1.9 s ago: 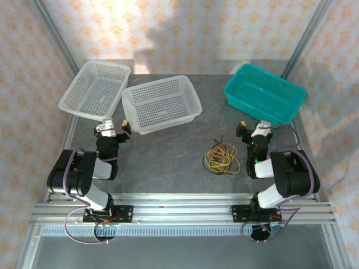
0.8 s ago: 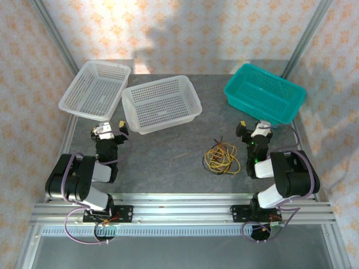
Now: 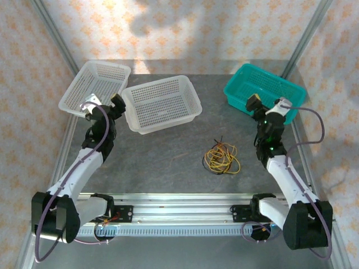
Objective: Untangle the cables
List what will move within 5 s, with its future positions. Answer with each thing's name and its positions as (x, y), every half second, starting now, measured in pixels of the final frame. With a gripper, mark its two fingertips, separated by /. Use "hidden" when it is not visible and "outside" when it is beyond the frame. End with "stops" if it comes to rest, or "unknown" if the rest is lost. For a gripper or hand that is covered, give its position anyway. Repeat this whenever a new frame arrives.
white plastic basket: (161, 104) (161, 104) (161, 104) (161, 104) (163, 103) (166, 100) (169, 98) stops
robot's left gripper: (96, 108)/(114, 97) (110, 113)/(128, 104) (113, 112)/(131, 104) (121, 115)/(138, 107) (133, 117)/(149, 111) (157, 128)/(172, 126) (127, 106)/(147, 103) (111, 91)/(130, 88) (115, 89)/(132, 88) (109, 96)/(125, 91) (121, 96)/(134, 91)
robot's right gripper: (256, 96)/(274, 107) (224, 93)/(242, 99) (193, 115)/(213, 113) (189, 127)/(208, 124) (192, 120)/(209, 122) (197, 104)/(215, 108) (205, 99)/(224, 102) (229, 92)/(248, 99) (231, 99)/(249, 106) (226, 99)/(243, 103) (220, 98)/(238, 101)

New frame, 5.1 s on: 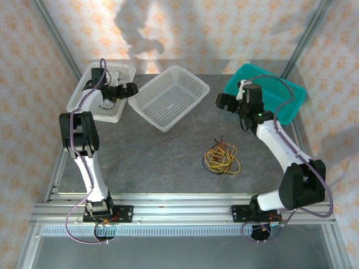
white plastic basket: (103, 91) (117, 91) (119, 90) (122, 90) (126, 90) (130, 90) (131, 91) stops
white plastic basket: (169, 98) (179, 99) (181, 99) (182, 99) (182, 96) (183, 94) (185, 92) stops
teal plastic basket: (264, 95) (264, 95) (264, 95) (264, 95) (264, 95) (264, 95) (264, 95) (264, 95) (264, 95) (264, 95) (257, 93)
robot's left gripper: (124, 95)/(137, 90) (139, 89)/(153, 88) (143, 90)/(159, 92) (144, 90)/(160, 93) (148, 91)/(159, 93) (153, 93)/(160, 93) (156, 93)/(162, 92) (151, 94)/(169, 91) (153, 86)/(171, 85) (159, 100)/(176, 100) (163, 101)/(180, 101)
robot's right gripper: (220, 98)/(237, 101) (221, 99)/(239, 102) (223, 99)/(241, 102) (222, 100)/(240, 103) (222, 100)/(240, 104) (222, 100)/(240, 104) (225, 100)/(242, 105) (237, 100)/(254, 107) (255, 100)/(270, 111) (256, 104)/(271, 116) (228, 110)/(244, 117)

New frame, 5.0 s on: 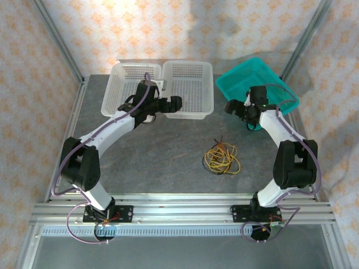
teal plastic basket: (257, 93) (259, 97) (259, 97) (255, 95) (250, 90) (247, 89) (245, 89) stops
robot's left gripper: (163, 101)/(180, 101) (180, 106)/(197, 109) (183, 103)/(201, 106) (179, 100)/(197, 103) (172, 99)/(191, 100) (149, 93)/(167, 91) (145, 92)/(162, 89) (153, 92)/(167, 90) (159, 89)/(170, 88) (159, 90)/(174, 87) (159, 86)/(176, 84)
robot's right gripper: (229, 109)/(245, 117) (230, 108)/(246, 113) (233, 110)/(242, 112) (228, 100)/(232, 101) (221, 90)/(224, 91) (215, 88)/(227, 91) (211, 82)/(227, 86) (210, 84)/(224, 88) (210, 87)/(218, 88) (211, 86)/(224, 88) (214, 79)/(232, 83)

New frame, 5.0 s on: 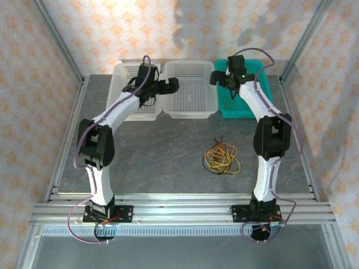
yellow, orange and black cable bundle: (221, 159) (221, 159) (221, 159) (221, 159) (221, 159) (212, 162) (199, 163) (194, 164) (194, 163) (194, 163) (191, 158)
thin black cable: (217, 155) (217, 155) (217, 155) (217, 155) (217, 155) (209, 158) (196, 160) (190, 160) (190, 160) (190, 159) (188, 155)
robot's left gripper: (159, 86)/(176, 84) (169, 108)/(187, 109) (181, 128)/(199, 132) (197, 155)/(213, 163) (198, 156)/(215, 165) (190, 152)/(208, 158) (165, 140)/(183, 141) (171, 157)/(188, 163) (176, 167)/(192, 175) (174, 168)/(187, 172) (171, 154)/(181, 155)
robot's right gripper: (214, 79)/(232, 83) (221, 92)/(238, 99) (228, 119)/(244, 127) (232, 142)/(243, 150) (229, 149)/(241, 159) (219, 153)/(229, 163) (191, 146)/(200, 153) (203, 140)/(215, 146) (217, 171)/(217, 171) (204, 171)/(204, 171) (193, 157)/(193, 157)

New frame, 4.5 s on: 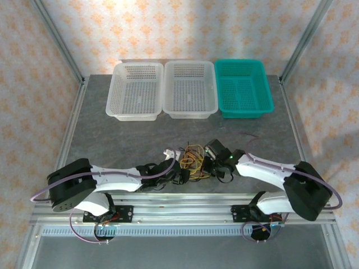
yellow, orange and black cable bundle: (194, 163) (191, 158) (188, 154) (185, 150) (185, 151) (185, 151) (185, 151) (185, 151) (185, 150) (184, 147) (185, 146)
thin black cable: (190, 159) (188, 155) (186, 150) (184, 147) (184, 147) (184, 147) (184, 147) (184, 147) (184, 145) (183, 142) (182, 139)
robot's left gripper: (174, 167)/(187, 172) (171, 154)/(181, 155) (161, 147)/(178, 147) (156, 138)/(170, 135) (149, 140)/(159, 133) (148, 141)/(157, 135) (148, 142)/(157, 135) (154, 145)/(166, 139) (166, 145)/(180, 140) (170, 141)/(184, 137) (171, 139)/(185, 134)
robot's right gripper: (204, 171)/(204, 171) (193, 157)/(193, 157) (194, 146)/(198, 146) (193, 130)/(200, 129) (180, 131)/(187, 128) (177, 134)/(184, 130) (179, 134)/(183, 131) (182, 132)/(182, 132) (182, 130)/(182, 130) (183, 125)/(183, 125) (183, 124)/(183, 124)

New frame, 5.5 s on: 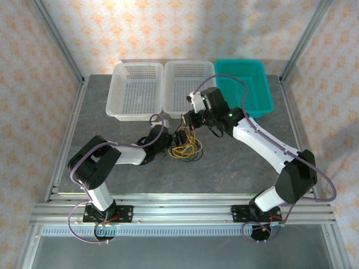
thin black cable: (181, 133) (180, 120) (190, 107) (197, 103) (204, 99) (197, 84) (186, 70) (188, 85) (190, 94) stops
robot's left gripper: (169, 139)/(184, 135) (169, 139)/(184, 135) (169, 140)/(184, 136) (165, 142)/(181, 138) (159, 124)/(177, 121) (149, 102)/(167, 98) (148, 93)/(165, 89) (156, 97)/(172, 93) (162, 103)/(178, 100) (163, 105)/(180, 102) (165, 112)/(182, 111)
robot's right gripper: (185, 118)/(185, 118) (191, 103)/(191, 103) (205, 91)/(205, 91) (217, 83)/(217, 83) (219, 76)/(219, 76) (205, 55)/(205, 55) (190, 45)/(190, 45) (188, 72)/(188, 72) (187, 78)/(194, 79) (189, 80)/(198, 81) (196, 88)/(208, 89)

